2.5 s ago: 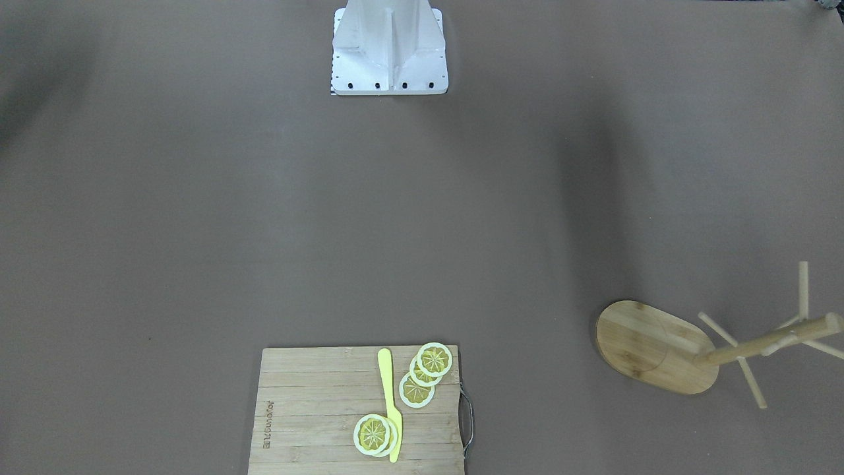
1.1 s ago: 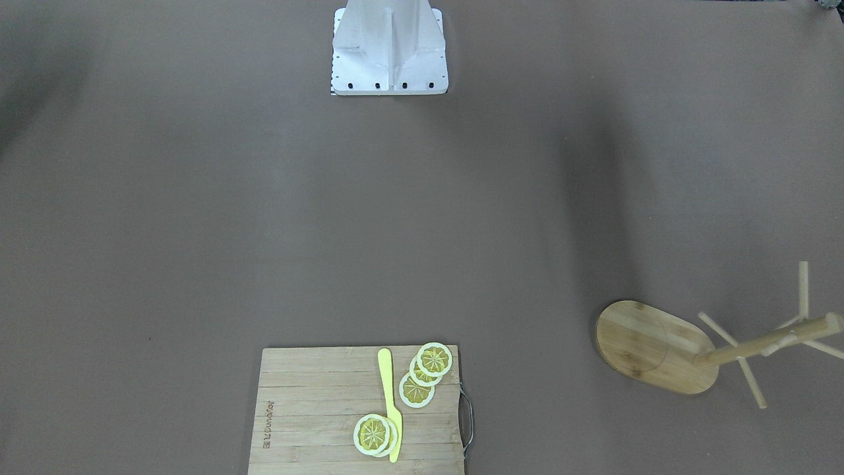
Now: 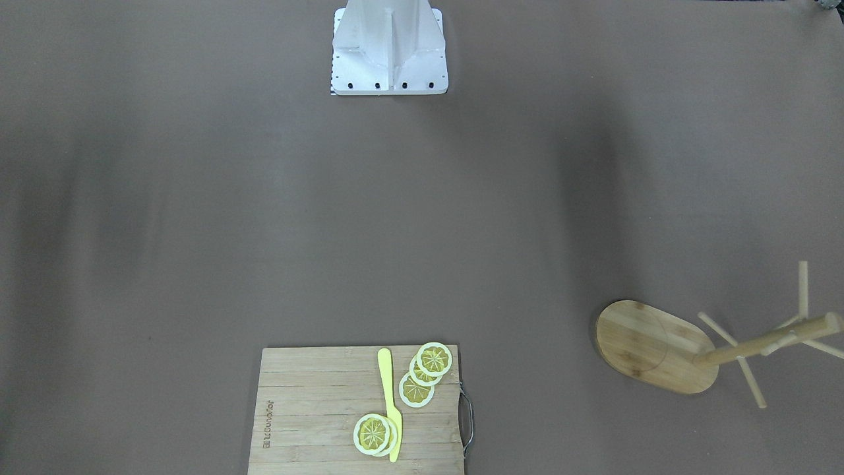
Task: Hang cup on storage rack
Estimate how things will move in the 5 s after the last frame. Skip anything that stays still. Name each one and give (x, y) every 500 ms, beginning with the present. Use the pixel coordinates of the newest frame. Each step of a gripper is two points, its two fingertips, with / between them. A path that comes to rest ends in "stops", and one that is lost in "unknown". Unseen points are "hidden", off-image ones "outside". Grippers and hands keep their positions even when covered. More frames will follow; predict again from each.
blue mug with yellow interior: hidden hidden hidden (369, 212) (379, 205) (388, 202) (395, 204) stops
robot's left gripper: outside outside outside outside outside outside outside outside outside outside/(833, 97) (765, 140)/(712, 109)
robot's right gripper: outside (183, 271)/(181, 273) (316, 227)/(314, 229) (345, 217)/(344, 219) (359, 207)/(358, 208) (375, 198)/(374, 199) (389, 187)/(377, 203) (386, 178)/(357, 214) (336, 197)/(297, 237) (247, 238)/(198, 274) (153, 259)/(96, 287)

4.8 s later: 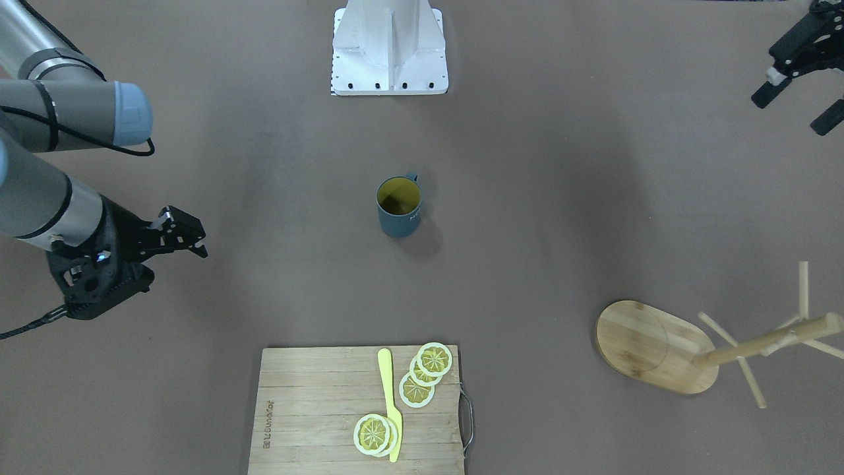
robot's left gripper: (812, 133)/(757, 107) (697, 151)/(646, 117) (573, 178)/(524, 149) (493, 177)/(449, 154) (453, 171)/(412, 151) (441, 175)/(402, 156) (430, 178)/(392, 159) (418, 179)/(391, 165) (407, 181)/(402, 179) (422, 188)/(398, 177) (436, 191)/(396, 173)
robot's right gripper: (201, 252)/(149, 285) (86, 271)/(22, 290) (60, 286)/outside (94, 284)/(27, 291) (102, 283)/(36, 289) (110, 280)/(45, 285) (112, 279)/(47, 284) (115, 278)/(51, 283) (117, 278)/(52, 283) (121, 278)/(56, 283) (126, 277)/(62, 281)

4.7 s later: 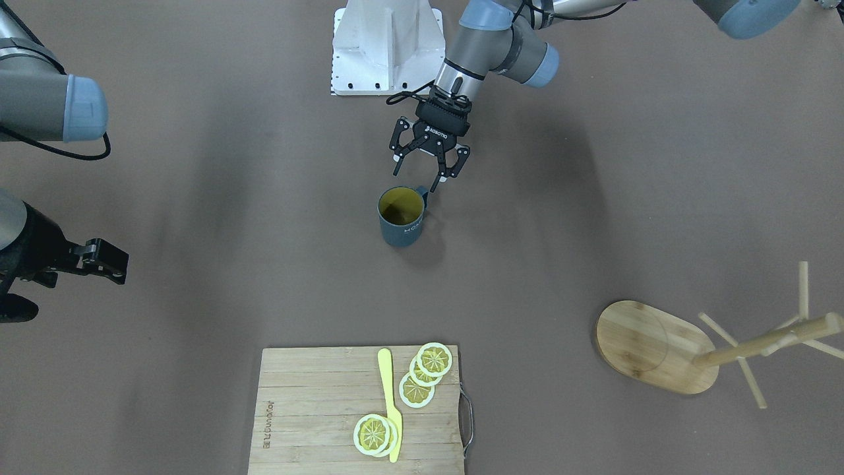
blue mug with yellow interior: (402, 215) (402, 215) (402, 215) (402, 215) (401, 217) (401, 221) (411, 231) (433, 246) (498, 278) (571, 304) (635, 322)
robot's left gripper: (426, 190)/(399, 177) (437, 193)/(397, 175) (441, 201)/(400, 183) (429, 203)/(402, 189) (416, 199)/(401, 190) (414, 201)/(405, 196) (416, 205)/(407, 199) (439, 216)/(432, 211) (498, 249)/(498, 244) (570, 268)/(577, 264) (633, 282)/(645, 278)
robot's right gripper: (122, 278)/(57, 283) (127, 277)/(63, 281) (130, 276)/(67, 280) (132, 275)/(69, 279) (133, 275)/(69, 279) (134, 275)/(70, 279) (135, 274)/(72, 278) (147, 274)/(85, 278) (157, 273)/(96, 277) (163, 272)/(101, 277) (166, 271)/(104, 276)

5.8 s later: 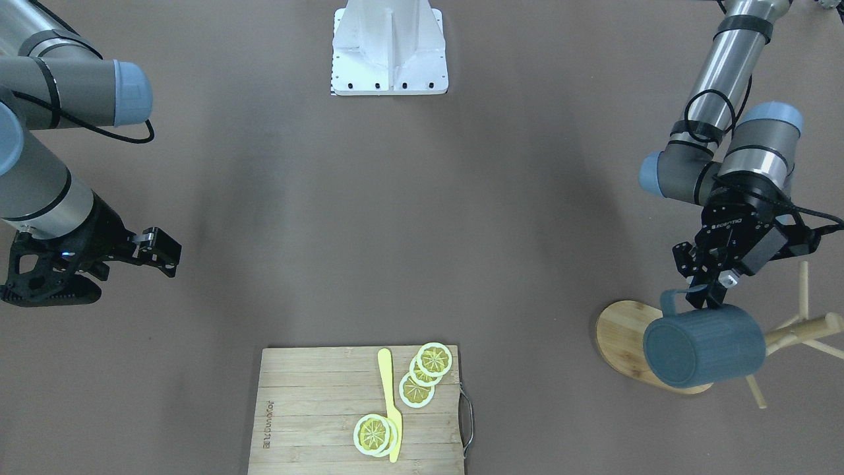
blue mug with yellow interior: (703, 343) (718, 341) (732, 339) (744, 340) (756, 341) (757, 345) (756, 348) stops
robot's left gripper: (693, 304)/(708, 302) (708, 306)/(723, 305) (720, 301)/(735, 301) (733, 303)/(749, 303) (745, 304)/(762, 305) (749, 305)/(766, 305) (734, 301)/(786, 301) (734, 269)/(816, 264) (760, 206)/outside outside outside
robot's right gripper: (172, 271)/(109, 275) (173, 271)/(111, 275) (175, 270)/(113, 275) (185, 267)/(123, 271) (189, 266)/(127, 269) (189, 266)/(128, 269) (189, 266)/(128, 269) (181, 267)/(119, 271) (153, 272)/(90, 274) (74, 274)/(9, 276) (6, 267)/outside

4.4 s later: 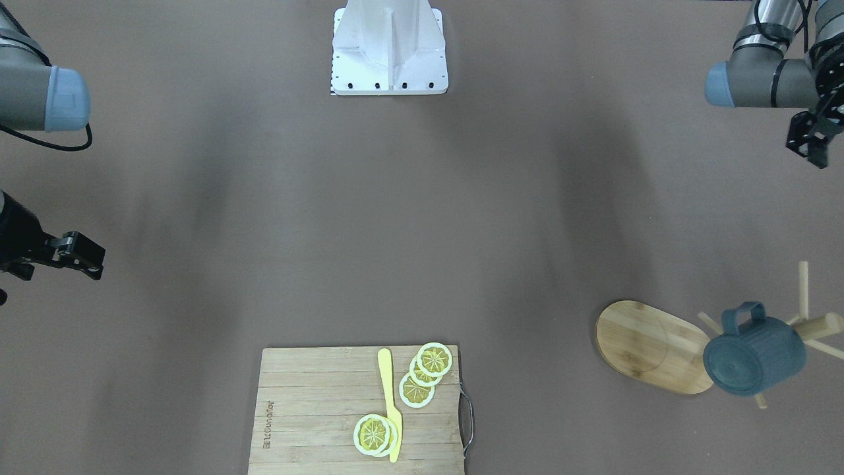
robot's left gripper: (826, 164)/outside outside outside outside outside outside outside outside outside stops
robot's right gripper: (97, 274)/(32, 276) (17, 269)/outside outside outside outside outside outside outside stops

